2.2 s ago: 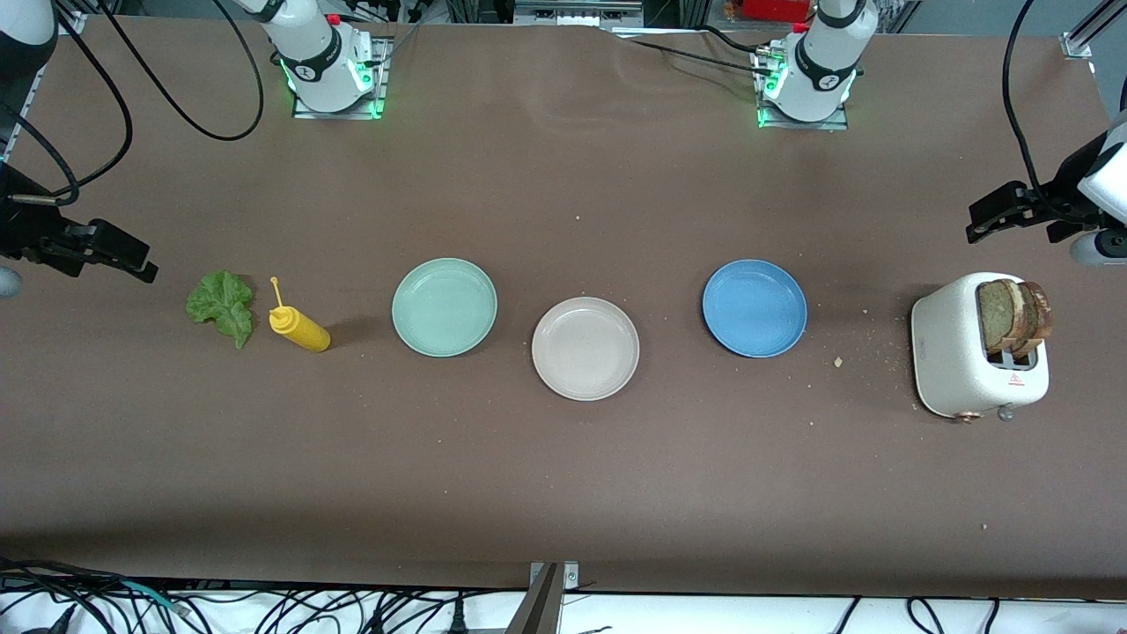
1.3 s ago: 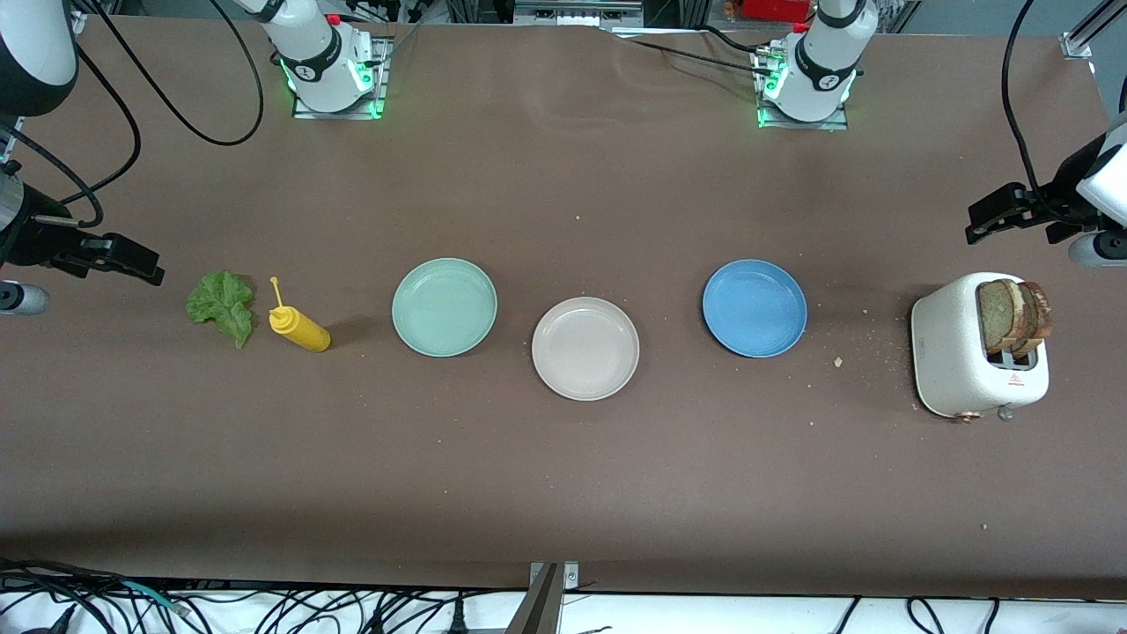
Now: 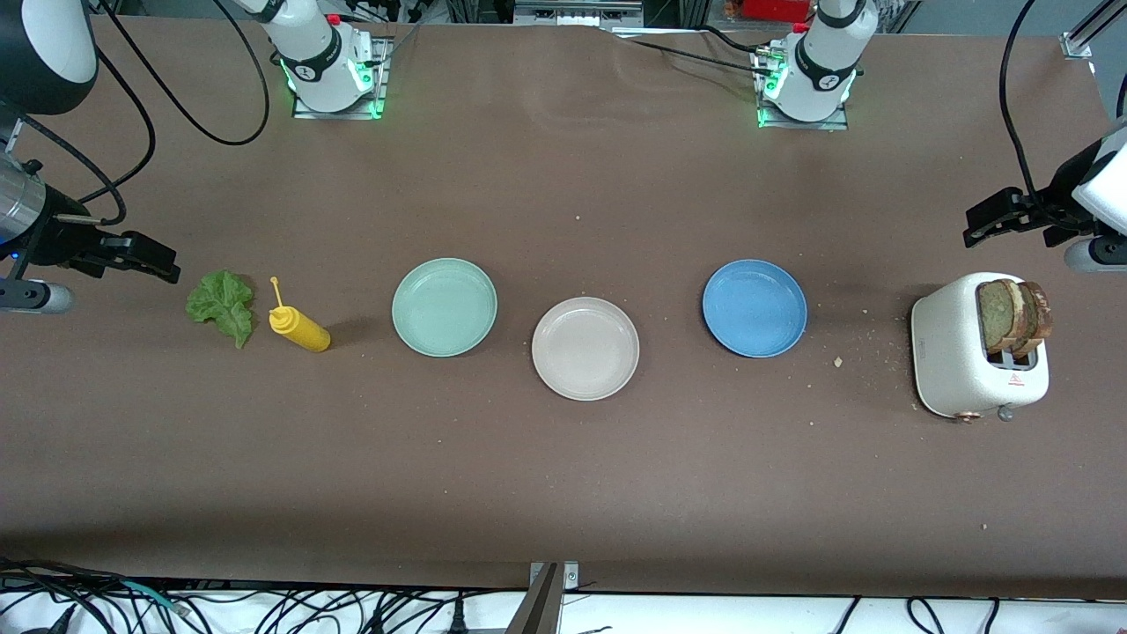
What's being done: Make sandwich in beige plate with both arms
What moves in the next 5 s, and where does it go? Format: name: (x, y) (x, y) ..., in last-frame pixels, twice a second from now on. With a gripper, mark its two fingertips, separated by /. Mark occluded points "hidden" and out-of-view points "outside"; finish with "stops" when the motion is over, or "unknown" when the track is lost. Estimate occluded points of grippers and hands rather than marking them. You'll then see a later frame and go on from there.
robot's left gripper: (969, 238)/(1043, 237) (969, 238)/(1043, 237) (968, 239)/(1043, 237) (968, 239)/(1042, 237) (967, 240)/(1041, 239) (967, 240)/(1041, 239) (967, 240)/(1041, 239) (970, 258)/(1042, 255) (994, 282)/(1061, 281) (985, 299)/(1046, 297) (980, 304)/(1039, 303)

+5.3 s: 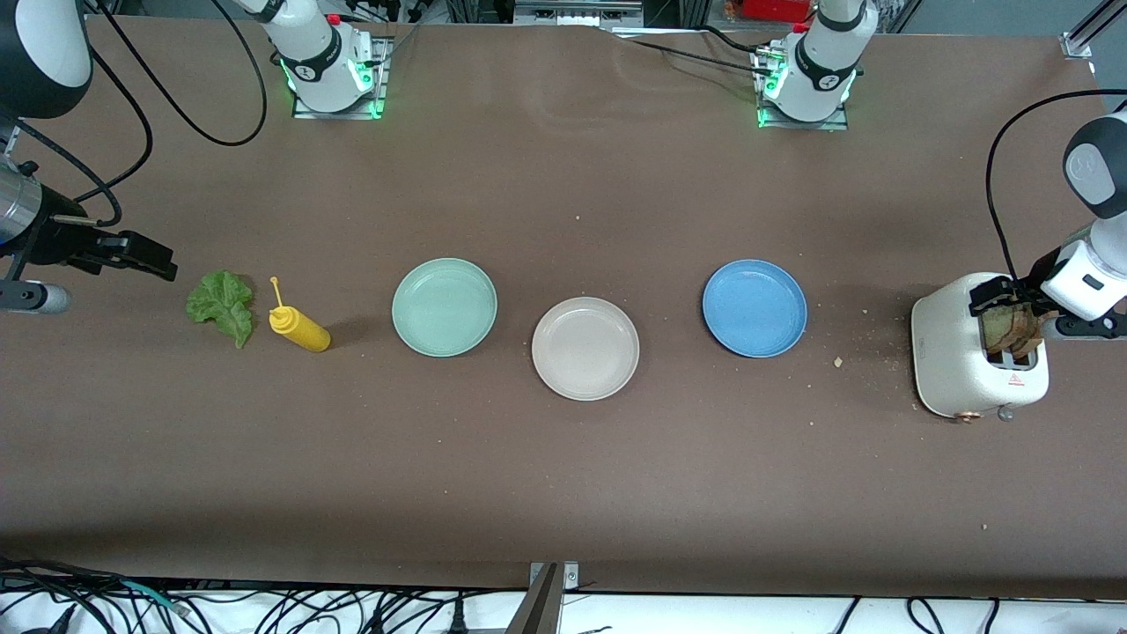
bread slice: (998, 319) (998, 319) (1002, 316) (1001, 300) (852, 299) (669, 312) (612, 317) (576, 323) (583, 332) stops
robot's left gripper: (974, 307)/(1032, 305) (978, 311)/(1024, 309) (996, 309)/(1003, 309) (1033, 289)/(1039, 289) (878, 293)/(882, 294) (682, 314)/(685, 315) (592, 322)/(595, 323) (586, 323)/(588, 324) (590, 335)/(606, 338) (619, 361)/(653, 367) (733, 389)/(773, 392)
robot's right gripper: (102, 268)/(170, 274) (102, 268)/(170, 274) (103, 268)/(170, 274) (103, 268)/(170, 274) (104, 268)/(171, 274) (115, 268)/(181, 265) (123, 278)/(179, 250) (157, 293)/(192, 251) (200, 305)/(223, 258) (231, 324)/(249, 278) (250, 333)/(267, 289)

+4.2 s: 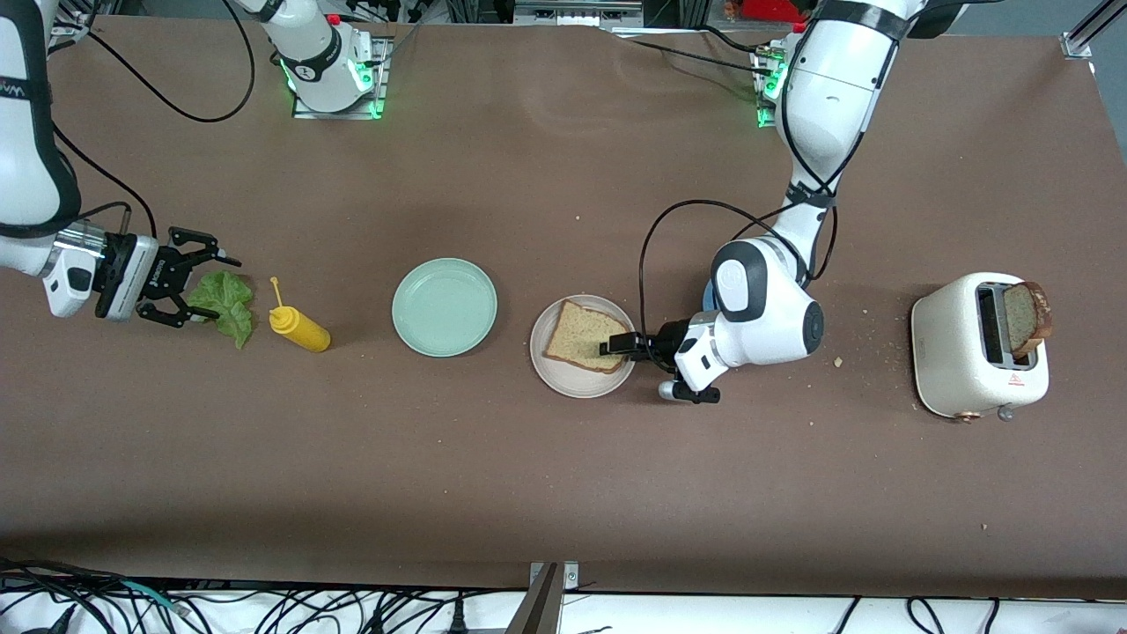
yellow mustard bottle: (299, 328) (299, 328) (299, 328) (299, 328) (303, 328) (316, 345) (332, 368) (360, 373) (394, 372) (424, 360) (459, 334)
robot's left gripper: (599, 350)/(627, 354) (665, 378)/(703, 385) (791, 384)/(834, 387) (855, 372)/(905, 375) (875, 377)/(930, 378) (900, 369)/(963, 372) (896, 367)/(958, 368) (898, 369)/(957, 361) stops
robot's right gripper: (220, 313)/(239, 266) (241, 329)/(259, 284) (260, 337)/(277, 293) (285, 342)/(300, 298) (303, 340)/(312, 314) (310, 353)/(313, 348) (329, 374)/(330, 373) (348, 378)/(349, 376) (375, 373)/(376, 371) (398, 364)/(399, 362) (459, 331)/(459, 329)

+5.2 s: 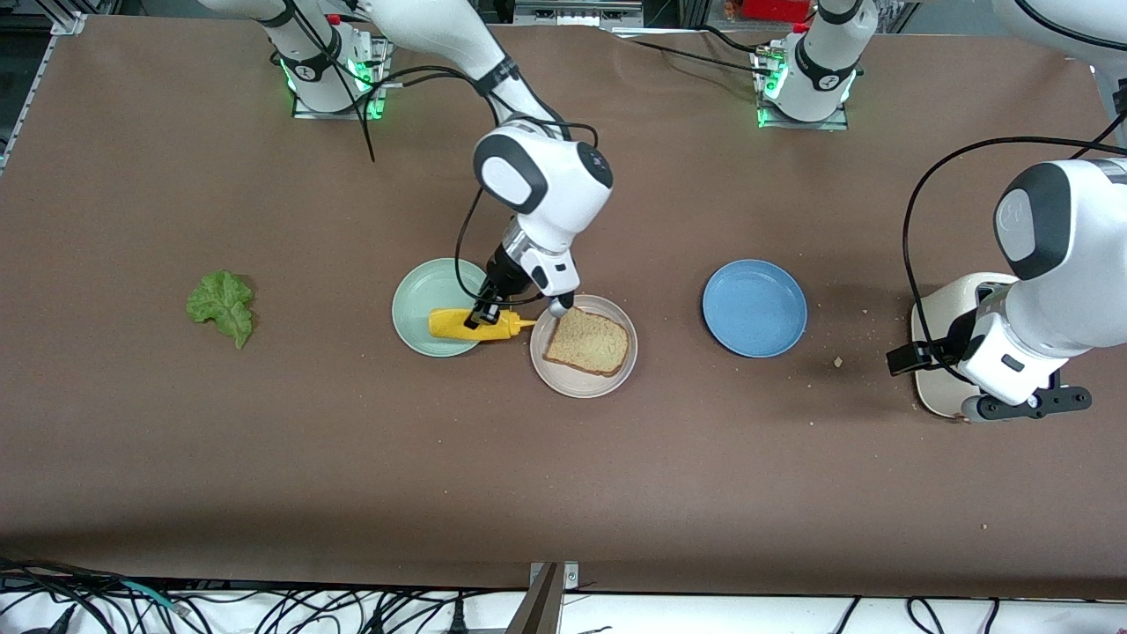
yellow mustard bottle: (477, 324) (494, 327) (500, 325) (484, 329) (409, 344) (350, 355) (312, 325) (294, 294) (302, 274) stops
robot's right gripper: (468, 325)/(469, 324) (486, 329)/(486, 328) (498, 323)/(498, 322) (477, 329)/(477, 328) (401, 345)/(402, 343) (317, 357)/(318, 355) (299, 337)/(299, 335) (294, 294)/(294, 293) (307, 276)/(307, 275) (311, 278)/(311, 275) (308, 291)/(310, 268)

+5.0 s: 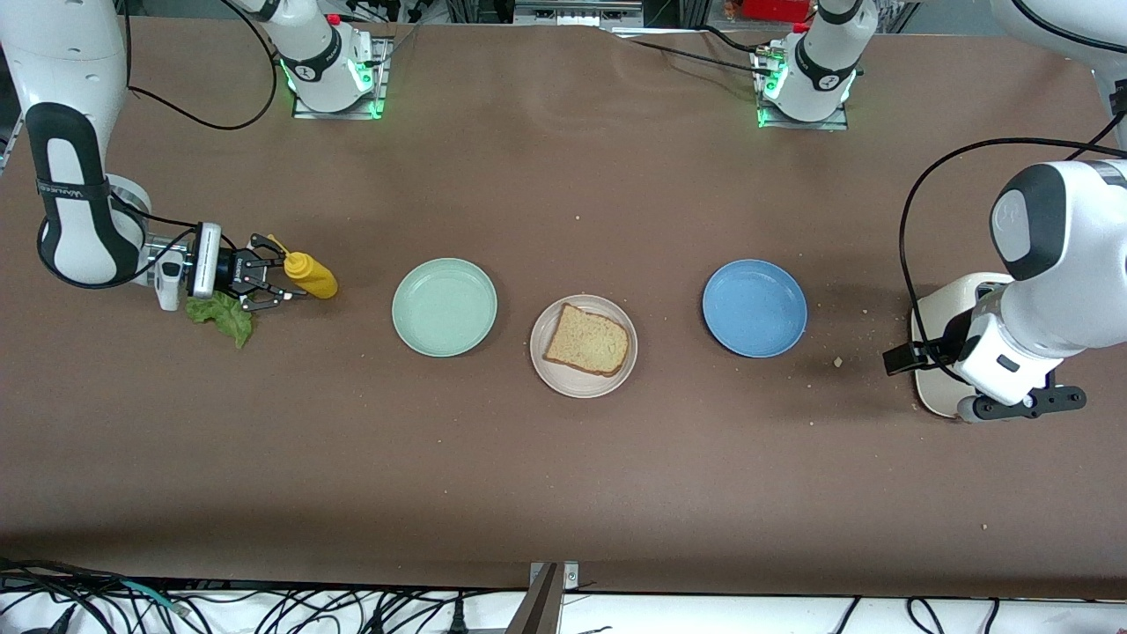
robot's right gripper: (307, 291)/(310, 268) (260, 313)/(266, 273) (190, 313)/(202, 271) (146, 299)/(180, 268) (113, 300)/(167, 286) (103, 298)/(160, 295) (149, 303)/(202, 306) (176, 294)/(223, 300) (190, 291)/(235, 296) (210, 296)/(230, 298) (211, 304)/(217, 304)

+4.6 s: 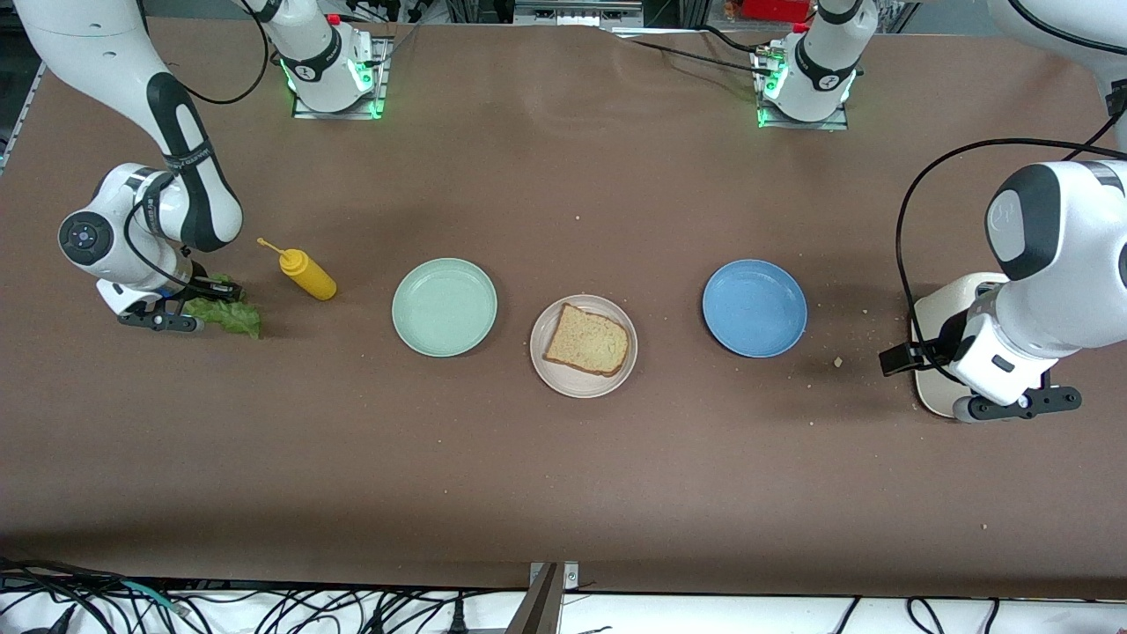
green lettuce leaf: (224, 310) (221, 309) (219, 308) (217, 306) (345, 323) (477, 337) (580, 346) (585, 342) (597, 342) stops
robot's right gripper: (212, 296)/(228, 298) (208, 304)/(214, 304) (159, 286)/(165, 287) (214, 284)/(219, 286) (350, 303)/(354, 307) (503, 331)/(505, 336) (589, 336)/(590, 341) (591, 330)/(593, 335) (592, 318)/(598, 340) (572, 295)/(584, 341) (432, 256)/(463, 303)

